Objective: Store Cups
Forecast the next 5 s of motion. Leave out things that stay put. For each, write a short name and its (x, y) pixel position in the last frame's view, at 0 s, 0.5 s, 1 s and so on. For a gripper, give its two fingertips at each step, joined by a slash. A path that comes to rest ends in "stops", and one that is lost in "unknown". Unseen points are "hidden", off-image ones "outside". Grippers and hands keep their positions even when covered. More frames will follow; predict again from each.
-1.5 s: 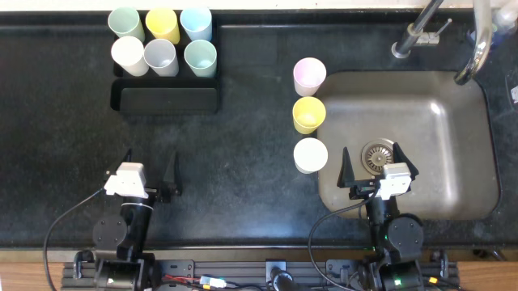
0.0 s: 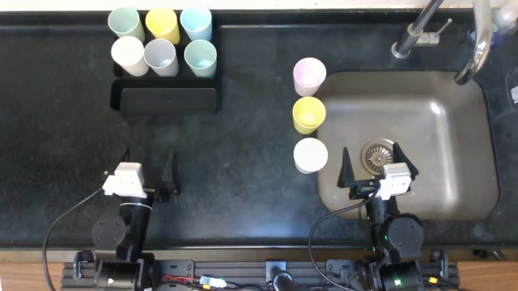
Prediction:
pink cup: (309, 76) (309, 76) (309, 76) (309, 76) (309, 76) (309, 76) (305, 76) (237, 68) (129, 55) (105, 84) (112, 85)
robot's left gripper: (129, 149)/(171, 152) (114, 130)/(160, 131) (182, 6)/(231, 7) (270, 52)/(310, 47) (267, 64)/(306, 58) (270, 79)/(305, 74) (292, 80)/(293, 79) (233, 43)/(234, 43) (101, 55)/(102, 55) (93, 103)/(94, 103) (101, 98)/(102, 98)

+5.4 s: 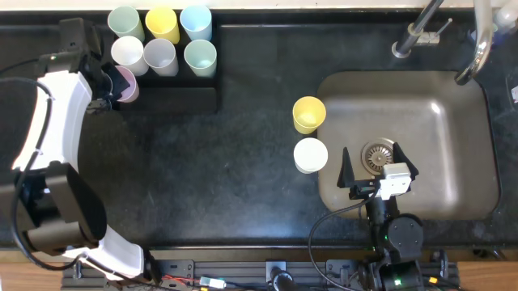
yellow cup: (308, 115) (308, 115) (308, 115) (308, 115) (308, 115) (308, 115) (309, 116) (307, 109) hidden hidden (151, 84)
robot's left gripper: (109, 96)/(110, 96) (111, 96)/(114, 94) (108, 98)/(117, 91) (102, 59)/(136, 38) (254, 70)/(294, 57) (277, 106)/(312, 98) (280, 114)/(302, 109) (292, 112)/(292, 112) (193, 62)/(193, 62) (147, 94)/(147, 94) (149, 100)/(149, 100)

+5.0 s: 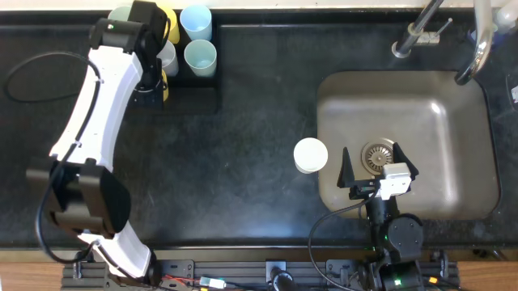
robot's left gripper: (149, 100)/(149, 100) (156, 102)/(156, 102) (158, 102)/(158, 100) (159, 103)/(158, 99) (149, 105)/(149, 89) outside (94, 60)/(147, 59) (112, 135)/(160, 140) (133, 147)/(175, 151) stops

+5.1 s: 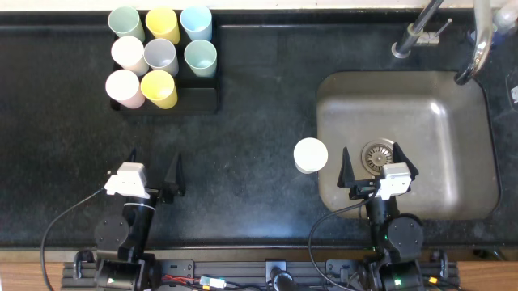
white cup: (310, 155) (310, 155) (310, 155) (310, 155) (310, 155) (309, 155) (303, 151) (290, 139) (223, 74) (201, 81) (199, 86)
robot's right gripper: (346, 148)/(392, 143) (347, 156)/(391, 152) (342, 142)/(389, 136) (320, 164)/(359, 159) (316, 150)/(348, 148) (313, 149)/(333, 147) (313, 154)/(320, 153) (314, 152)/(314, 152) (243, 58)/(243, 58) (217, 86)/(217, 86) (215, 83)/(215, 83)

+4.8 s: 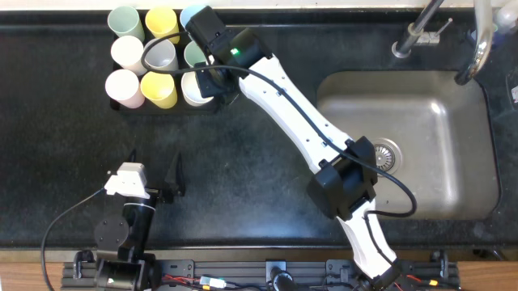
robot's right gripper: (216, 85)/(216, 85) (215, 86)/(215, 86) (214, 84)/(214, 84) (213, 89)/(218, 89) (205, 81)/(232, 75) (314, 41)/(366, 30) (340, 114)/(390, 104) (346, 140)/(393, 135) (347, 147)/(392, 143) stops

